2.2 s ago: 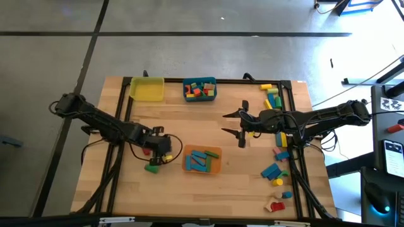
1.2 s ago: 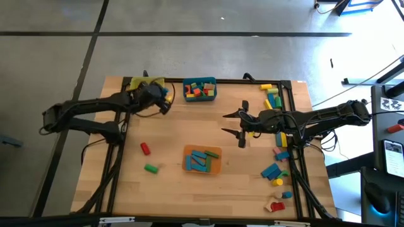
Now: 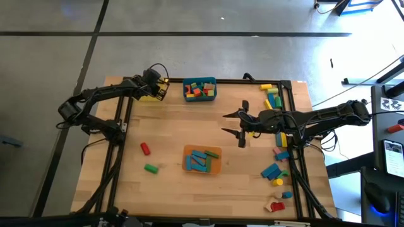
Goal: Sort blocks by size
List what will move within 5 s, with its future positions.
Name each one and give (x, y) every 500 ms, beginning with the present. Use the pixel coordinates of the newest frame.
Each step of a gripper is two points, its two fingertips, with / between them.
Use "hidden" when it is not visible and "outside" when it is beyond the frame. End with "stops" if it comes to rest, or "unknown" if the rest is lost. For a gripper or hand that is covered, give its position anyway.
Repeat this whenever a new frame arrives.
robot's left gripper: (152, 85)/(155, 88) (151, 85)/(157, 89) (156, 91)/(161, 96) (157, 114)/(159, 121) (152, 128)/(151, 135) (150, 141)/(147, 147) (149, 146)/(145, 152) (146, 146)/(142, 151) (144, 147)/(142, 150) (149, 145)/(146, 149) (158, 123)/(156, 127)

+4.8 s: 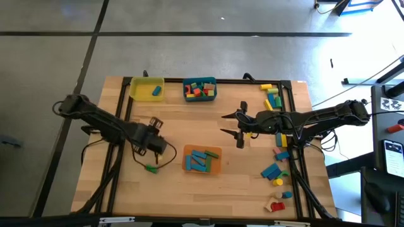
red cylinder block: hidden (161, 100) hidden hidden hidden hidden hidden (146, 92) hidden (138, 89) (138, 89)
robot's left gripper: (155, 132)/(153, 136) (161, 109)/(161, 113) (152, 85)/(155, 88) (150, 84)/(153, 86) (150, 88)/(153, 90) (148, 89)/(152, 91) (150, 90)/(153, 92) (149, 89)/(155, 93) (153, 86)/(158, 92) (166, 109)/(168, 117) (168, 131)/(167, 140)

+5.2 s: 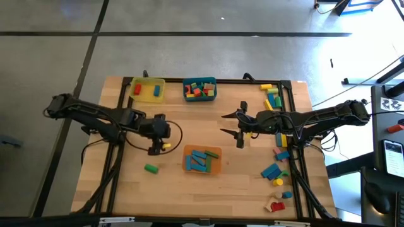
green cylinder block: (151, 168) (151, 168) hidden hidden hidden (166, 137) (164, 115) (161, 88) (154, 78) hidden hidden
robot's left gripper: (170, 135)/(169, 143) (164, 156)/(160, 164) (153, 162)/(149, 170) (154, 161)/(151, 167) (157, 160)/(155, 163) (164, 141)/(163, 146) (164, 112)/(165, 116) (158, 89)/(161, 93) (149, 80)/(153, 82) (149, 85)/(152, 87) (150, 89)/(154, 91)

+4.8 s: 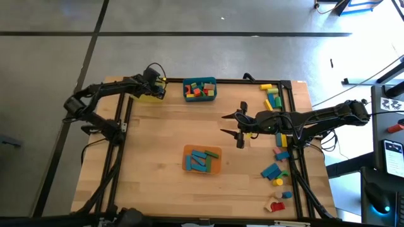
robot's left gripper: (151, 89)/(154, 90) (151, 89)/(154, 91) (151, 88)/(156, 90) (150, 88)/(155, 90) (155, 80)/(160, 83) (179, 86)/(181, 92) (180, 95)/(181, 102) stops
robot's right gripper: (220, 129)/(222, 118) (220, 129)/(222, 118) (220, 129)/(222, 118) (220, 129)/(222, 118) (220, 129)/(222, 118) (225, 111)/(230, 101) (245, 88)/(253, 82) (254, 84)/(263, 80) (260, 88)/(268, 85) stops

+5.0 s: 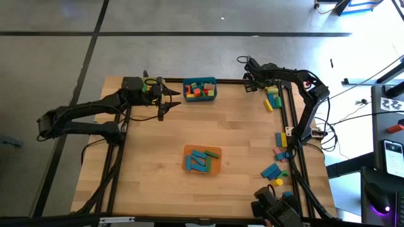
yellow cylinder block: (266, 86) (266, 86) hidden hidden hidden hidden hidden hidden hidden (207, 80) (201, 79)
robot's left gripper: (180, 95)/(181, 102) (180, 95)/(181, 102) (180, 95)/(181, 102) (180, 95)/(181, 102) (180, 95)/(181, 102) (180, 95)/(181, 102) (180, 95)/(181, 102) (180, 95)/(181, 102) (179, 94)/(180, 101) (170, 94)/(170, 102) (160, 91)/(161, 98)
robot's right gripper: (258, 88)/(266, 86) (255, 90)/(263, 88) (245, 95)/(252, 92) (239, 89)/(246, 85) (241, 89)/(246, 82) (243, 90)/(247, 83) (242, 93)/(247, 87) (243, 92)/(246, 89) (235, 87)/(238, 83) (216, 85)/(219, 80) (197, 84)/(200, 79)

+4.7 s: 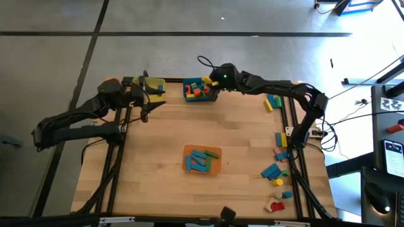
yellow cylinder block: (207, 80) (198, 79) (187, 80) (176, 81) (165, 83) (158, 84) (156, 83) (157, 83) (158, 82) (159, 89) (159, 89)
robot's left gripper: (165, 93)/(166, 101) (159, 88)/(160, 95) stops
robot's right gripper: (207, 84)/(210, 80) (195, 83)/(198, 78) (185, 83)/(187, 79) (175, 84)/(178, 80) (164, 87)/(166, 83) (156, 87)/(159, 83) (155, 87)/(159, 84) (156, 86)/(159, 82) (157, 84)/(160, 80) (158, 91)/(161, 87) (158, 90)/(161, 86)

